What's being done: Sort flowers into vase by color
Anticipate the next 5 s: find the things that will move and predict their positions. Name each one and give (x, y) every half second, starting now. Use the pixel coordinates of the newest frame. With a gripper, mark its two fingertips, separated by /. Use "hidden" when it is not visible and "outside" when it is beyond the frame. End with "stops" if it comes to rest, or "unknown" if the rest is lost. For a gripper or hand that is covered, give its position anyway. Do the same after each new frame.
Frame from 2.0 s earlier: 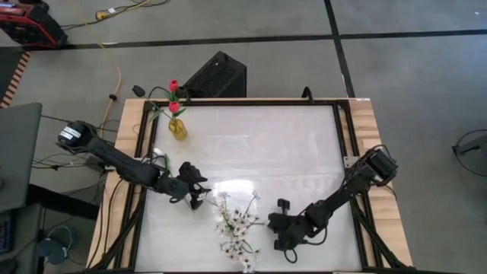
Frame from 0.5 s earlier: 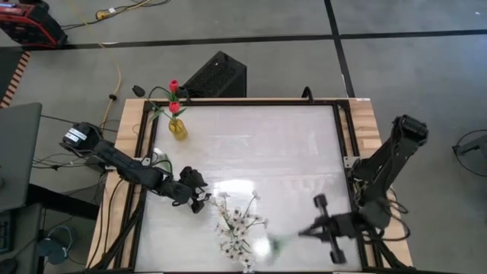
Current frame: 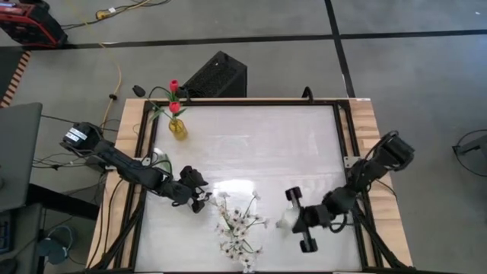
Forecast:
white rose with green stem: (286, 221) (290, 185) (284, 263) (271, 262) (258, 260) (251, 226) (241, 164) (226, 152) (230, 164) (228, 161) (227, 161)
robot's left gripper: (209, 184)/(212, 193) (218, 184)/(220, 194) (221, 182)/(223, 193) (221, 182)/(223, 192) (221, 183)/(223, 193) (217, 175)/(218, 186) (204, 149)/(207, 163) (240, 144)/(244, 158) (240, 153)/(243, 168) (244, 156)/(246, 171) (248, 161)/(249, 172)
robot's right gripper: (280, 228)/(280, 228) (284, 194)/(284, 194) (279, 249)/(279, 249) (257, 261)/(257, 261) (247, 251)/(247, 251) (263, 226)/(263, 226) (255, 162)/(255, 162) (248, 165)/(248, 165) (253, 171)/(253, 171) stops

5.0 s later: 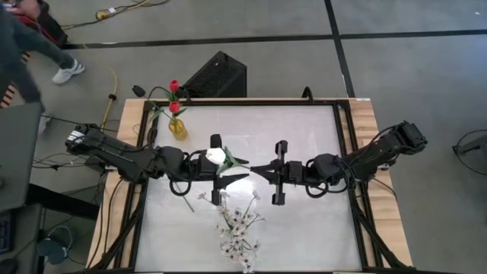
white rose with green stem: (227, 161) (210, 174) (162, 228) (197, 264) (206, 251) (215, 239) (219, 237) (221, 228) stops
robot's left gripper: (248, 161)/(249, 172) (242, 170)/(242, 170) (186, 258)/(186, 258) (222, 260)/(222, 260) (227, 245)/(227, 245) (229, 241)/(229, 241) (227, 240)/(227, 240) (230, 234)/(230, 235) (228, 222)/(222, 236) (191, 186)/(190, 200) (171, 167)/(166, 178)
robot's right gripper: (252, 169)/(252, 169) (251, 176)/(252, 166) (251, 183)/(252, 171) (252, 188)/(253, 176) (253, 190)/(254, 179) (253, 191)/(253, 180) (253, 191)/(253, 180) (253, 191)/(253, 180) (253, 191)/(253, 180) (253, 194)/(254, 183) (254, 195)/(254, 185)

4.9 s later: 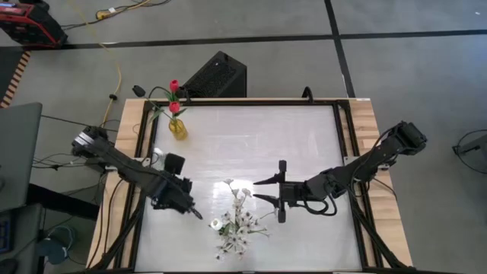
white rose with green stem: (170, 172) (169, 171) (169, 171) (172, 170) (189, 165) (206, 160) (223, 159) (236, 160) (247, 155) (252, 155) (274, 158)
robot's left gripper: (175, 171)/(171, 182) (176, 173)/(170, 182) (176, 178)/(170, 187) (176, 178)/(176, 178) (200, 160)/(200, 160) (209, 153)/(209, 153) (220, 145)/(220, 145) (232, 145)/(232, 145) (244, 144)/(244, 144) (245, 143)/(245, 143) (241, 141)/(241, 144)
robot's right gripper: (254, 195)/(254, 184) (256, 200)/(255, 189) (257, 202)/(256, 192) (260, 206)/(259, 195) (260, 192)/(262, 182) (271, 161)/(275, 155) (261, 147)/(262, 143) (246, 149)/(247, 149) (246, 150)/(246, 150) (245, 156)/(246, 156) (250, 163)/(250, 163)

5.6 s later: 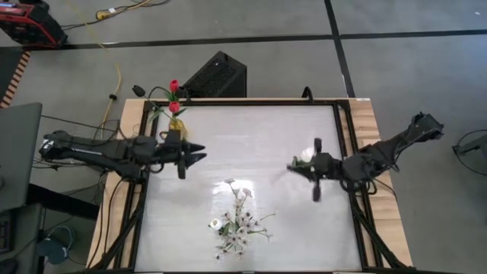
white rose with green stem: (222, 226) (222, 226) (222, 226) (222, 226) (215, 224) (210, 221) stops
white rose with green stem: (300, 161) (288, 236) (263, 242) (262, 240) (261, 238) (261, 238) (258, 235) (251, 229) (240, 226) stops
vase of white blossoms: (237, 225) (237, 225) (237, 225) (237, 225) (232, 223) (228, 221) stops
robot's left gripper: (206, 146)/(207, 153) (206, 168)/(206, 174) (209, 169)/(208, 175) (209, 170)/(209, 177) (209, 170)/(209, 177) (209, 170)/(209, 177) (209, 170)/(209, 177) (209, 171)/(209, 178) (209, 172)/(209, 179) (209, 174)/(209, 181) (209, 176)/(208, 183)
robot's right gripper: (287, 168)/(287, 168) (279, 242)/(279, 241) (256, 244)/(256, 243) (253, 239)/(253, 238) (254, 238)/(253, 237) (254, 239)/(254, 238) (247, 239)/(246, 238) (240, 233)/(240, 232) (235, 228)/(235, 227) (236, 230)/(235, 228) (251, 230)/(246, 216)

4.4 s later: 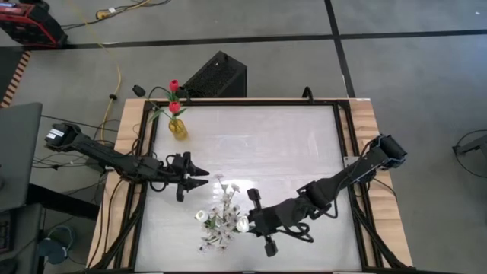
robot's left gripper: (209, 174)/(209, 181) (209, 174)/(208, 181) (209, 174)/(209, 181) (210, 156)/(210, 164) (190, 154)/(188, 160) (190, 154)/(190, 156) (193, 156)/(193, 156) (190, 144)/(190, 145) stops
robot's right gripper: (236, 231)/(235, 229) (242, 233)/(239, 222) (274, 214)/(270, 198) (291, 162)/(291, 147) (294, 154)/(293, 146) (301, 147)/(301, 147) (298, 158)/(298, 158) (299, 164)/(299, 161) stops

